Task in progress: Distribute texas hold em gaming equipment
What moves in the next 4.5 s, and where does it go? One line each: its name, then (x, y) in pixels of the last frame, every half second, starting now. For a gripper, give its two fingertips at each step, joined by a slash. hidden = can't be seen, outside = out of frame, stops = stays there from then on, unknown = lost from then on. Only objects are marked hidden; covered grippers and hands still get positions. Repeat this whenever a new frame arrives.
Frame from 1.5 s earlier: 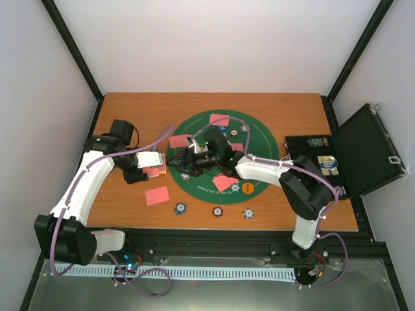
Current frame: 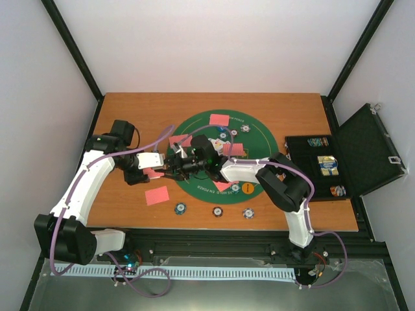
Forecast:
red-backed playing card: (154, 172) (155, 172) (163, 168) (196, 152) (213, 152) (229, 152) (238, 152) stops
deck of red-backed cards: (149, 172) (149, 172) (149, 172) (148, 174) (148, 181) (148, 188) stops
robot's left gripper: (145, 165)/(148, 181) (144, 165)/(147, 181) (144, 164)/(147, 180) (143, 166)/(146, 182) (143, 178)/(146, 192) (142, 182)/(147, 195) (141, 178)/(149, 198) (140, 148)/(155, 164) (129, 146)/(149, 149) (132, 152)/(154, 154)
robot's right gripper: (156, 170)/(161, 175) (160, 169)/(162, 170) (165, 167)/(166, 167) (215, 146)/(216, 146) (243, 147)/(243, 147) (243, 145)/(256, 152) (247, 134)/(266, 142) (273, 134)/(297, 141) (292, 149)/(316, 156) (284, 147)/(308, 151)

